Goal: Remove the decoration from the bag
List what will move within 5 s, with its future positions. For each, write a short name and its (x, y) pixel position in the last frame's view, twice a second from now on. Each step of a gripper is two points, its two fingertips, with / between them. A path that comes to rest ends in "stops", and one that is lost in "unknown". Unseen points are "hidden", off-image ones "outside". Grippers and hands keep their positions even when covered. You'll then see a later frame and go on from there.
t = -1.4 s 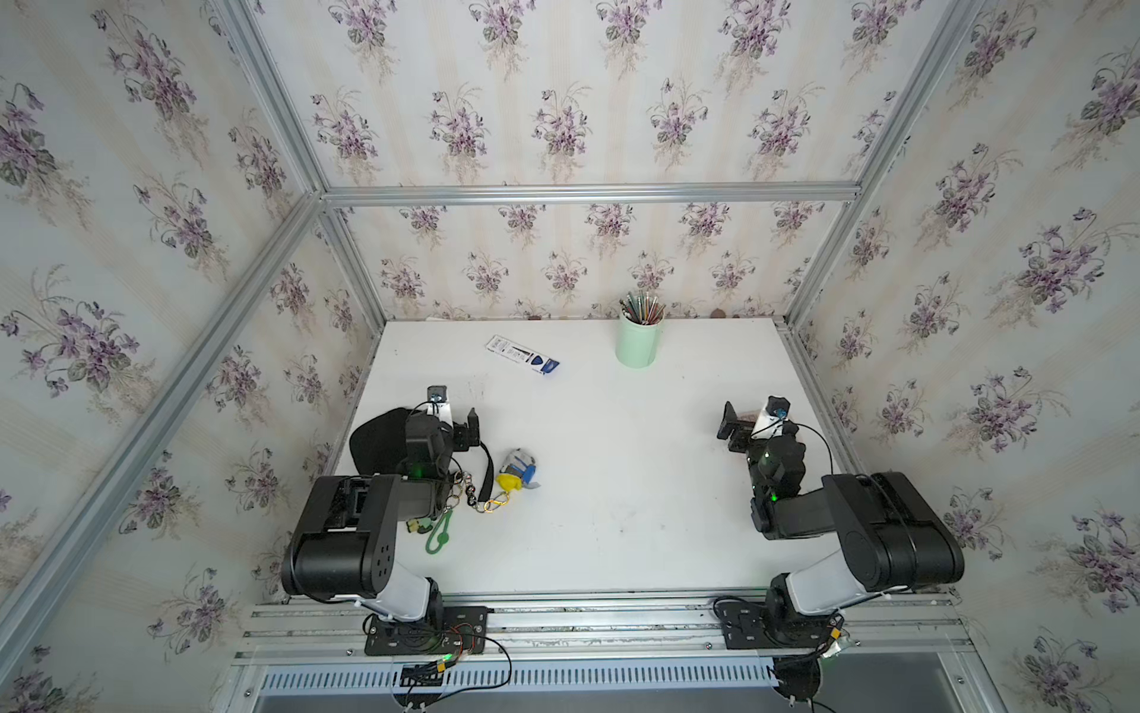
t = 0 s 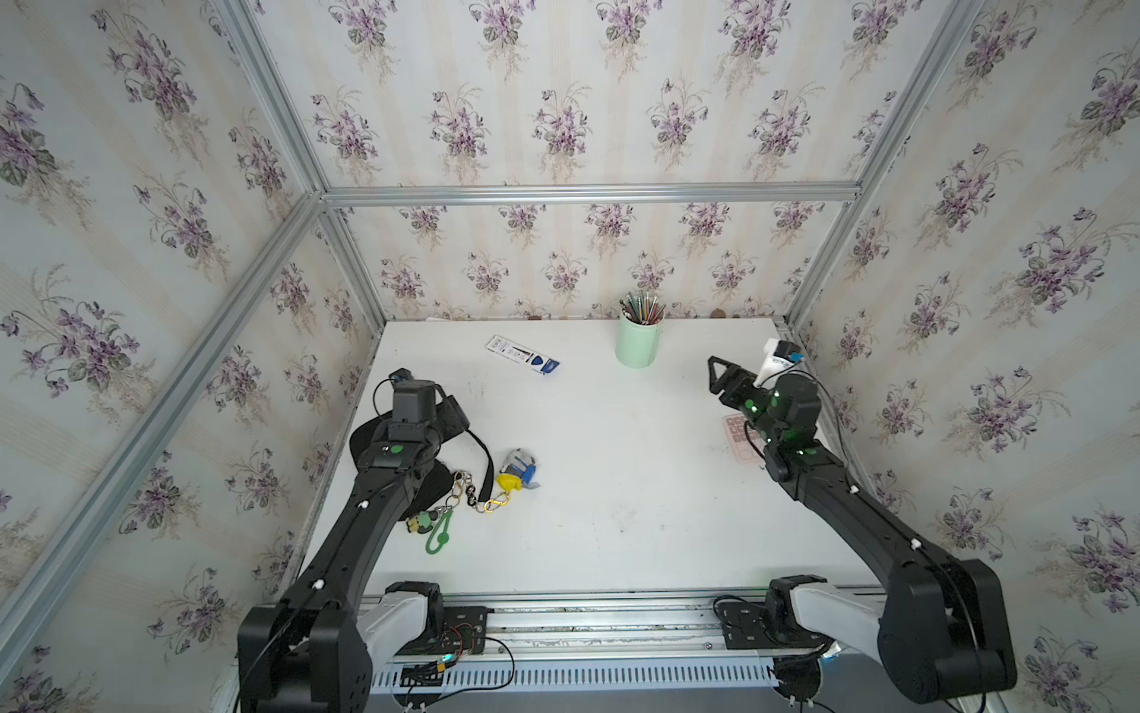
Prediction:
black fabric bag: (399, 456) (399, 456) (399, 456) (415, 449) (493, 414) (545, 401) (524, 414) (546, 408) (530, 416) (548, 412) (542, 421)
yellow and blue plush charm: (517, 471) (517, 471) (517, 471) (521, 466) (543, 446) (563, 438) (555, 442) (571, 427) (564, 438) (572, 434) (574, 427)
green keychain charm: (436, 520) (436, 520) (436, 520) (447, 514) (501, 484) (540, 477) (519, 495) (576, 474) (537, 496) (566, 484) (552, 485)
robot's left gripper: (428, 423)/(458, 408) (477, 457)/(500, 450) (485, 463)/(494, 460) (490, 448)/(491, 448) (502, 373)/(503, 373) (533, 345)/(534, 345) (542, 343)/(543, 343) (544, 340)/(544, 340) (545, 341)/(545, 341) (544, 341)/(545, 341) (540, 350)/(540, 350)
robot's right gripper: (710, 359)/(735, 370) (596, 404)/(616, 405) (595, 407)/(614, 406) (597, 402)/(614, 400) (591, 388)/(598, 377) (571, 402)/(573, 386) (554, 418)/(556, 401) (546, 401)/(549, 389) (552, 403)/(552, 400) stops

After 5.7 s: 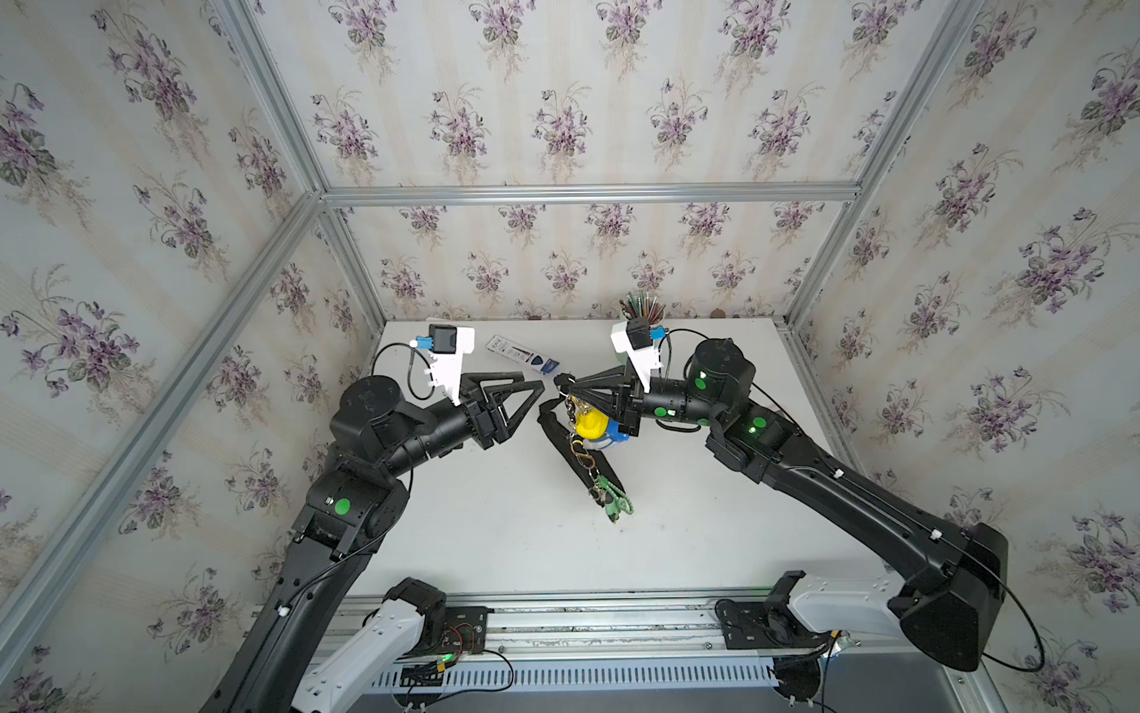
black fabric bag: (577, 455) (564, 466) (566, 479) (567, 486) (582, 488) (587, 492) (586, 496) (586, 499) (606, 494) (590, 497) (594, 495)
yellow and blue plush charm: (598, 428) (589, 455) (592, 469) (598, 462) (600, 450) (602, 456) (604, 464) stops
green keychain charm: (607, 492) (560, 511) (554, 521) (554, 524) (557, 523) (552, 523) (544, 521) (540, 519) (558, 515) (540, 517) (540, 512)
robot's left gripper: (523, 376)/(542, 385) (558, 396)/(565, 410) (571, 414)/(575, 423) (574, 418)/(575, 420) (576, 414)/(576, 415) stops
robot's right gripper: (571, 388)/(571, 387) (578, 416)/(578, 414) (581, 421)/(581, 419) (584, 422)/(584, 416) (609, 442)/(603, 414) (602, 450)/(591, 420) (595, 453)/(586, 430) (598, 455)/(590, 432) (595, 445)/(590, 426) stops

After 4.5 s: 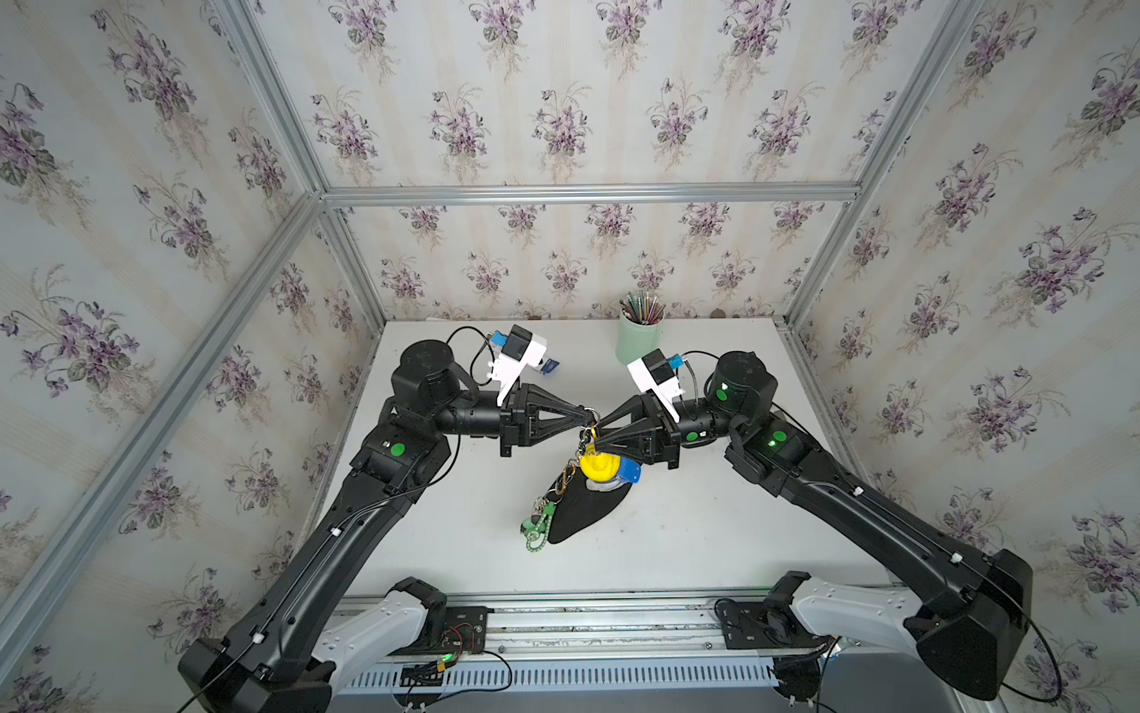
black fabric bag: (590, 497) (594, 495) (598, 492) (600, 490) (599, 490) (601, 491) (590, 481) (559, 474) (519, 473) (530, 451) (528, 445)
yellow and blue plush charm: (607, 467) (607, 466) (607, 465) (605, 472) (604, 475) (603, 475) (611, 453) (628, 434) (646, 427) (636, 433) (628, 431)
green keychain charm: (540, 517) (540, 512) (540, 508) (550, 510) (556, 516) (560, 519) (540, 505) (497, 493) (450, 488) (468, 470) (477, 473)
robot's left gripper: (584, 416)/(584, 418) (584, 414)/(584, 416) (584, 412)/(585, 414) (583, 412)/(584, 414) (585, 415)/(585, 417) (585, 428)/(585, 430) (552, 411)/(554, 412) (517, 397)/(520, 398) (470, 391)/(473, 392) stops
robot's right gripper: (596, 445)/(592, 431) (595, 444)/(590, 429) (592, 436)/(590, 425) (594, 436)/(592, 430) (595, 439)/(594, 434) (595, 437)/(593, 431) (599, 416)/(600, 410) (613, 398)/(616, 395) (632, 401)/(636, 399) (635, 415)/(642, 413) (624, 414)/(634, 412)

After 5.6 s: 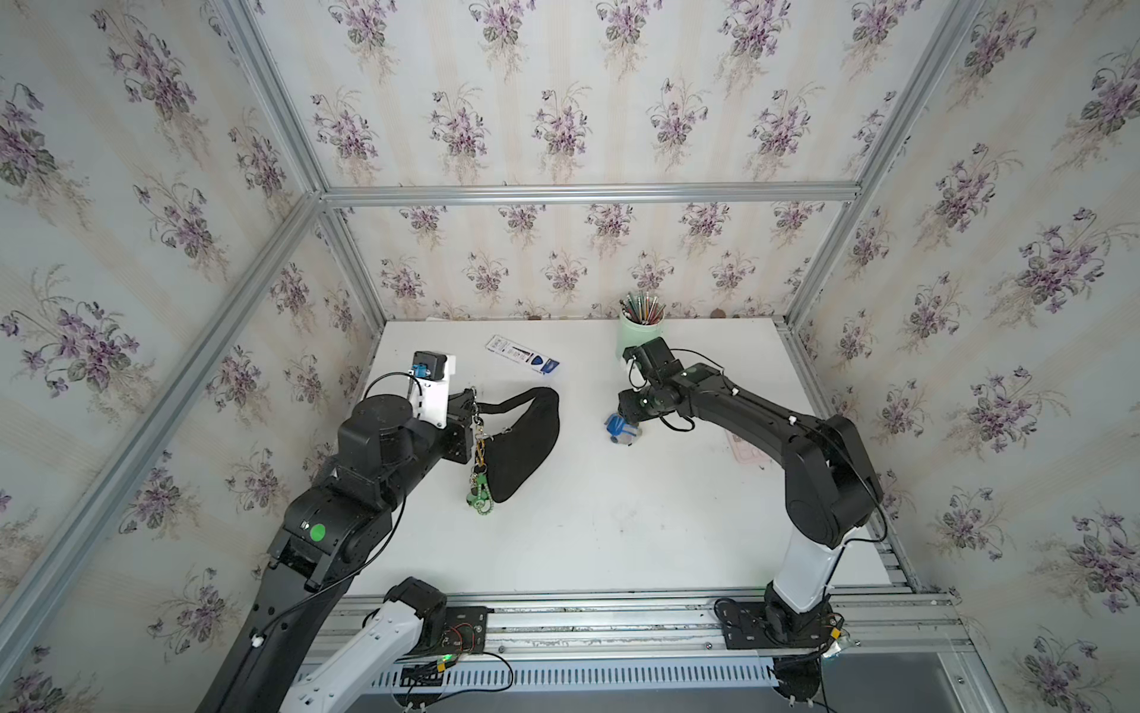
black fabric bag: (518, 444) (526, 441) (542, 448) (545, 459) (556, 471) (573, 473) (579, 474) (580, 469) (587, 459) stops
green keychain charm: (479, 485) (482, 477) (536, 489) (578, 488) (607, 496) (568, 518) (550, 520) (561, 514) (567, 505) stops
robot's left gripper: (469, 396)/(471, 396) (484, 392)/(487, 393) (521, 384)/(523, 385) (545, 379)/(546, 380) (562, 389)/(563, 390) (566, 394)/(567, 395) (596, 364)/(597, 364) (548, 355)/(579, 370) (566, 397)/(576, 413) (581, 406)/(584, 416) (583, 412)/(583, 413)
robot's right gripper: (621, 411)/(639, 407) (617, 389)/(632, 384) (596, 417)/(600, 404) (587, 431)/(587, 406) (581, 447)/(577, 428) (577, 454)/(577, 452) (578, 451)/(578, 448) (589, 441)/(589, 438) (593, 427)/(593, 425) (593, 424)/(593, 422) (598, 429)/(596, 413)

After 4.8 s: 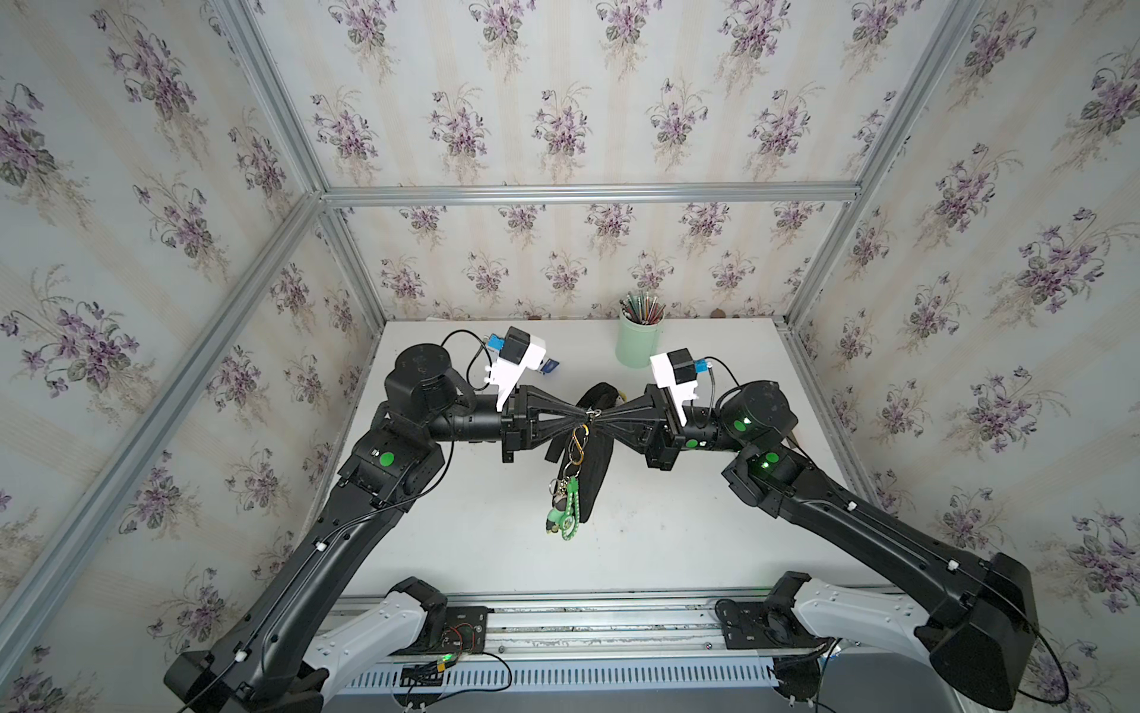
black fabric bag: (590, 453) (589, 457) (593, 458) (590, 449) (599, 461) (607, 443) (612, 430) (616, 425) (616, 434) (615, 444) (615, 453)
green keychain charm: (566, 497) (575, 499) (578, 504) (580, 497) (581, 503) (577, 485) (580, 475) (586, 471) (585, 480) (584, 489) (583, 497)
robot's left gripper: (584, 415)/(584, 416) (583, 407)/(583, 407) (585, 417)/(585, 418) (587, 417)/(588, 418) (577, 409)/(584, 439) (564, 414)/(579, 442) (583, 413)/(599, 436) (591, 420)/(595, 425) (589, 421)/(597, 432) (592, 425)/(603, 442) (592, 431)/(599, 448)
robot's right gripper: (594, 421)/(594, 418) (618, 443)/(618, 414) (604, 418)/(603, 402) (596, 417)/(596, 415) (599, 414)/(598, 412) (603, 400)/(603, 398) (602, 395)/(602, 393) (604, 397)/(604, 395) (605, 399)/(605, 397) (606, 406)/(606, 404) (609, 411)/(609, 409)

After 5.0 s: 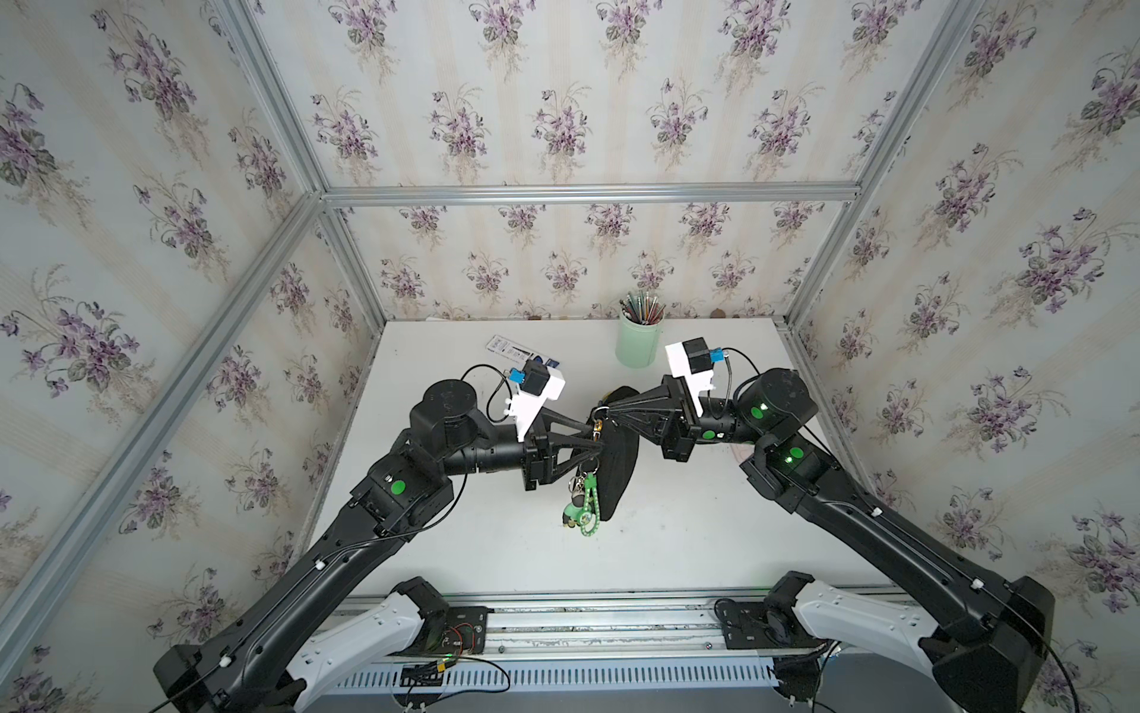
black fabric bag: (615, 453) (615, 453) (613, 451) (608, 447) (600, 441) (593, 438) (587, 438) (581, 437) (584, 440) (591, 448) (599, 458)

